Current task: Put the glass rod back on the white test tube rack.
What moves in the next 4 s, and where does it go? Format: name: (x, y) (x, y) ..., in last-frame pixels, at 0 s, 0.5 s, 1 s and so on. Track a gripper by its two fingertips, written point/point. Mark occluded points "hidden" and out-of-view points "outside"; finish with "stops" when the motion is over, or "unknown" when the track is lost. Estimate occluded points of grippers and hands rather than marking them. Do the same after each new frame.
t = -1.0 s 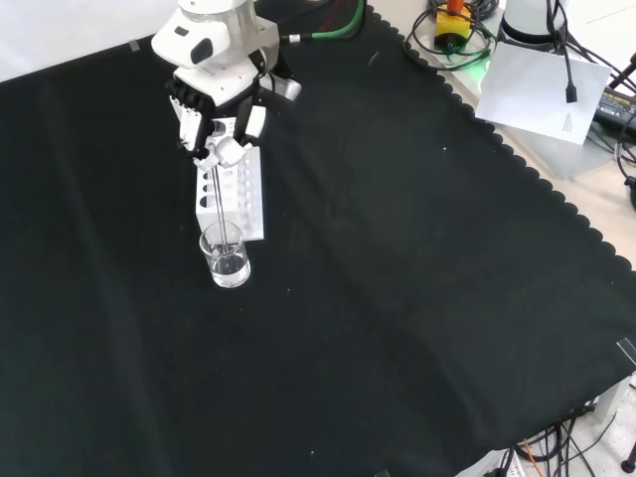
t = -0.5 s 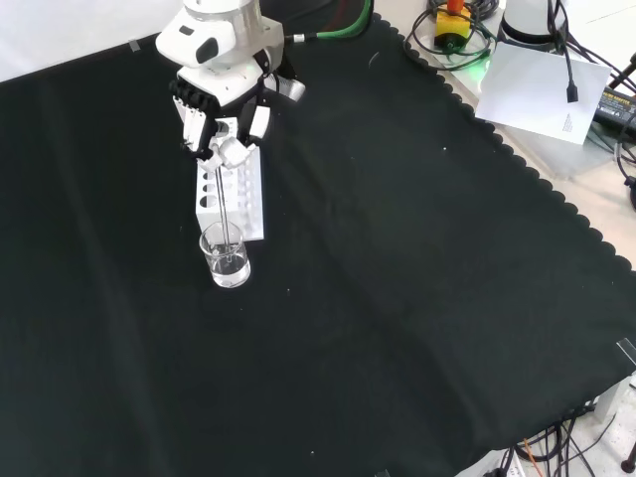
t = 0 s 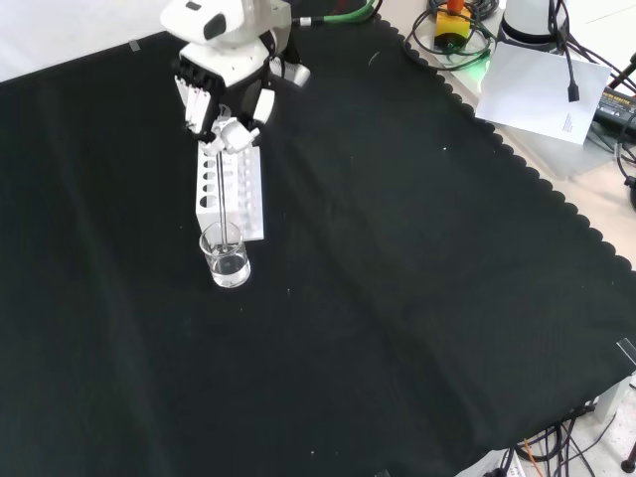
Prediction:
glass rod: (222, 195) (211, 160) (200, 126) (198, 109) (201, 117) (204, 126) (208, 143) (209, 153) (209, 154)
robot gripper: (216, 149)/(226, 145) (205, 110)/(216, 106) (192, 72)/(204, 69) (188, 57)/(200, 55) (190, 65)/(201, 63) (192, 73)/(203, 72) (198, 98)/(208, 96) (197, 113)/(207, 111) (194, 103)/(210, 102)

